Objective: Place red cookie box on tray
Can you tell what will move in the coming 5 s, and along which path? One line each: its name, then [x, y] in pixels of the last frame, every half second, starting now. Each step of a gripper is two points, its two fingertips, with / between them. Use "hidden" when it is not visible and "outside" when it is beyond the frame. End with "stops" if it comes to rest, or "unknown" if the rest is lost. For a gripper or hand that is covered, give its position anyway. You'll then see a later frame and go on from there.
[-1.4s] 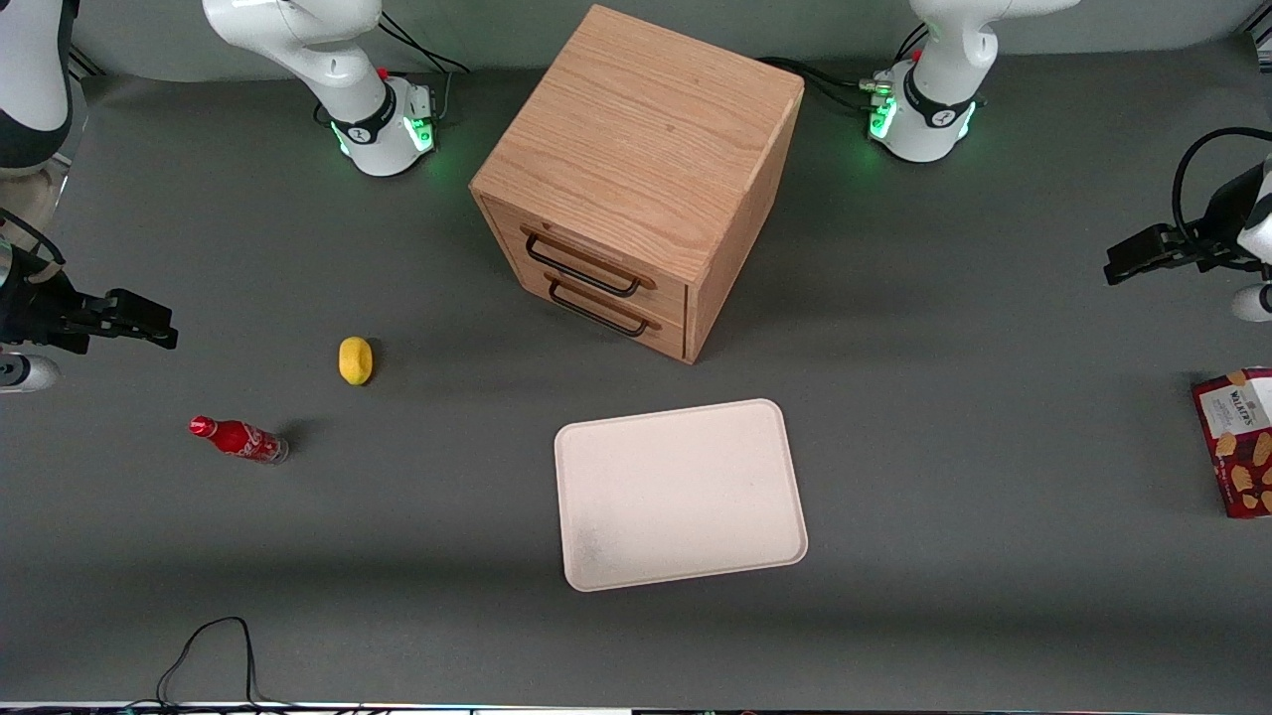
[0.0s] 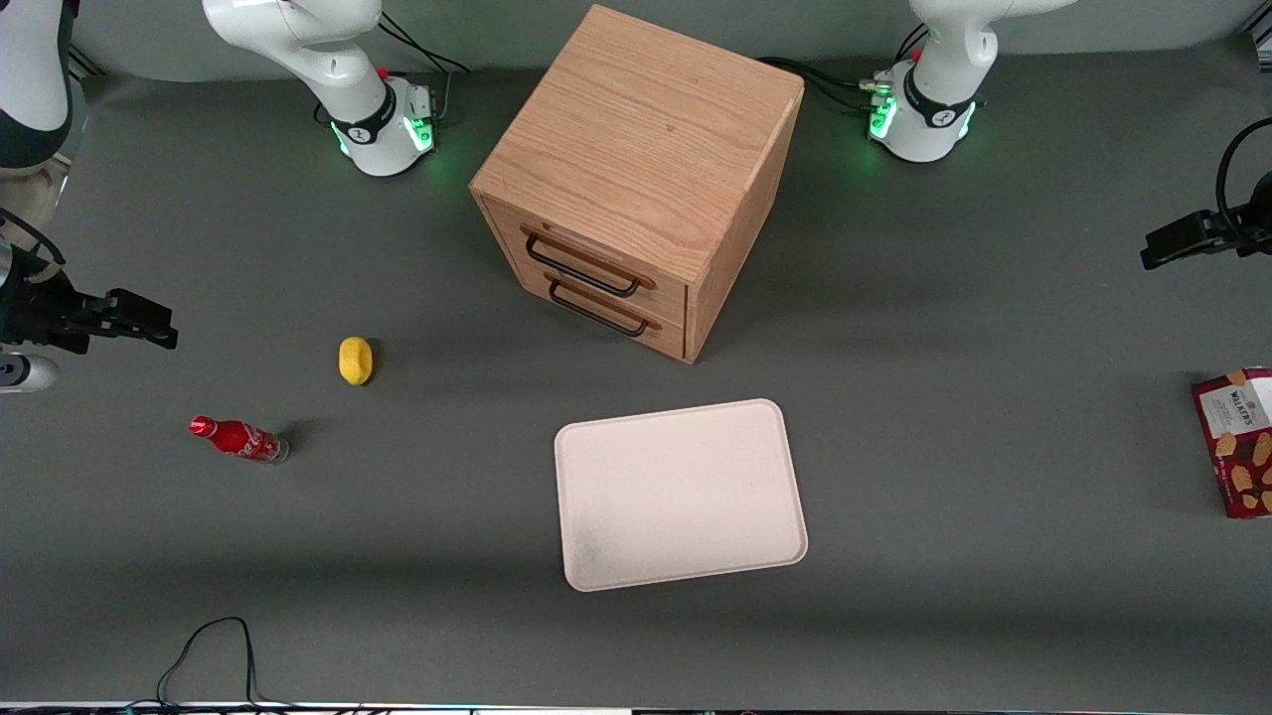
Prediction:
gripper: [1146, 262]/[1233, 250] [1165, 262]/[1253, 247] [1233, 259]/outside outside outside outside outside [1240, 396]/outside [1237, 410]/outside [1240, 416]/outside [1255, 418]/[1262, 418]

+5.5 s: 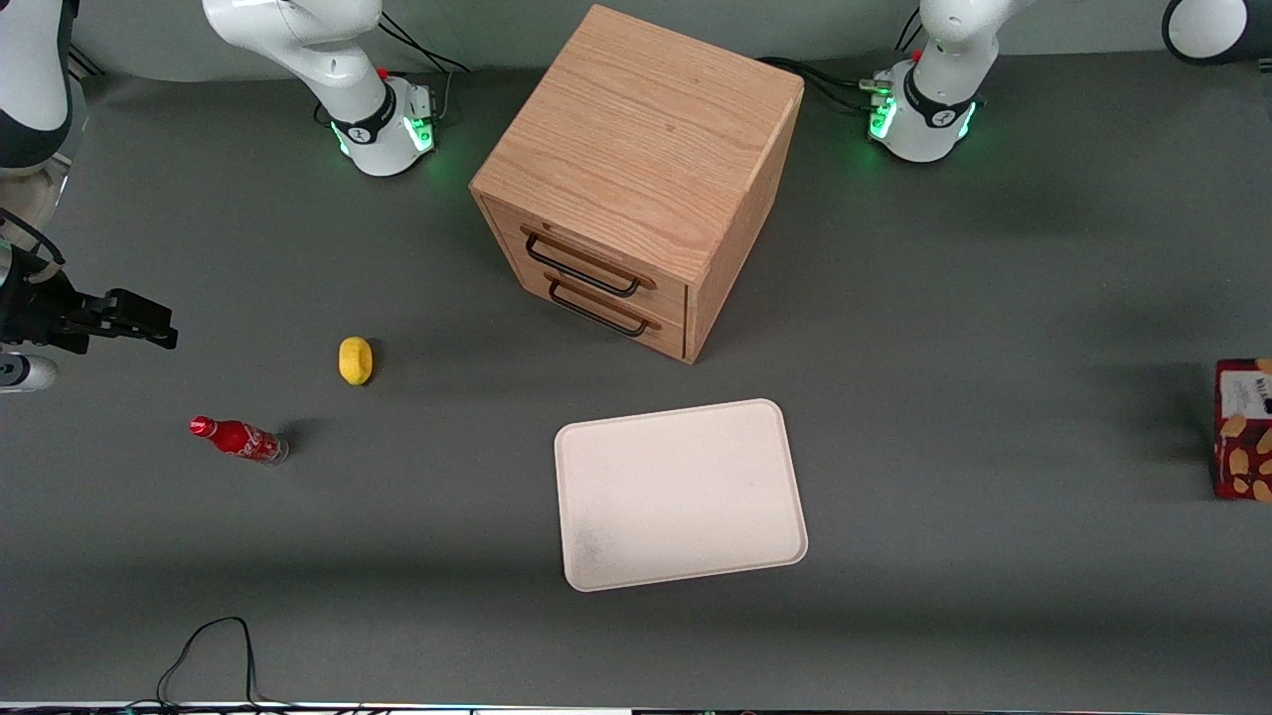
red cookie box: [1258, 429] hidden hidden [1148, 352] [918, 437] [811, 500] [793, 508] [787, 496] [785, 490] stops
gripper: outside outside outside [1160, 322]/[1169, 320] [890, 416]/[898, 415] [793, 482]/[799, 482] [785, 487]/[791, 486] [780, 477]/[785, 476] [779, 468]/[784, 468] [761, 469]/[801, 463] [754, 469]/[811, 460]

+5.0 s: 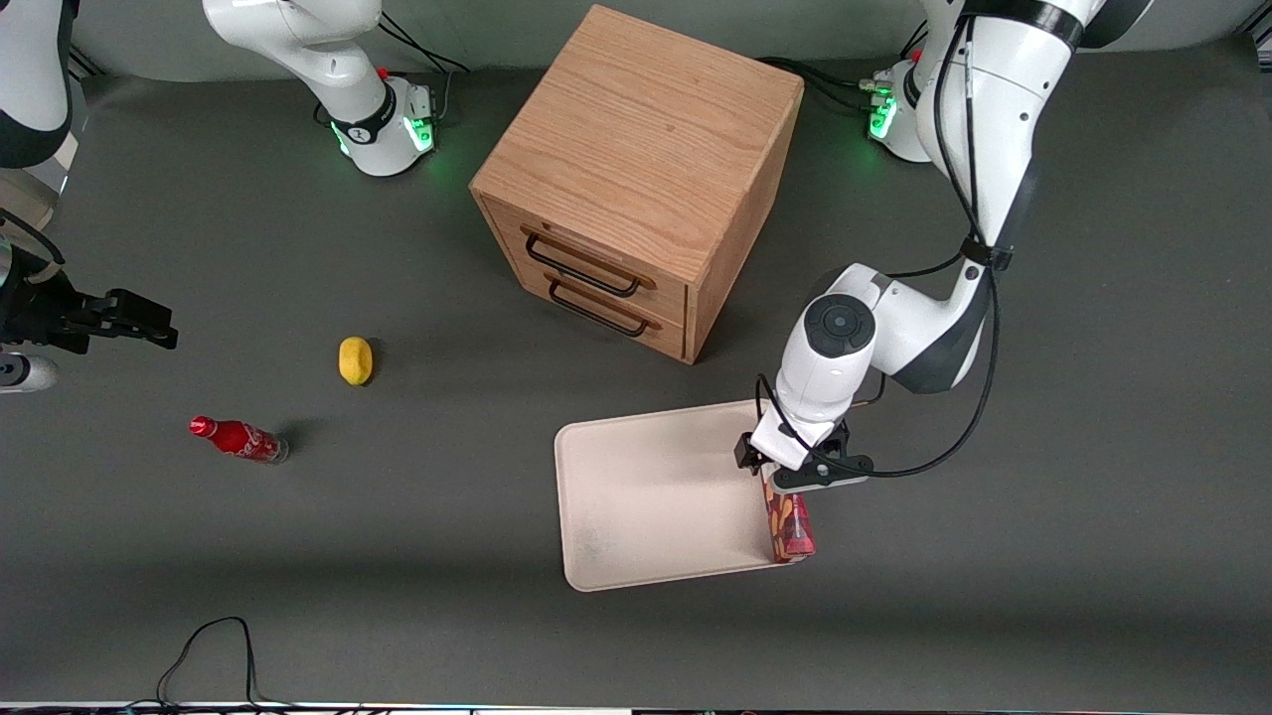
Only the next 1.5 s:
gripper: [754, 469]/[811, 459] [811, 473]/[872, 463] [942, 421]/[1013, 414] [1070, 331]/[1146, 320]

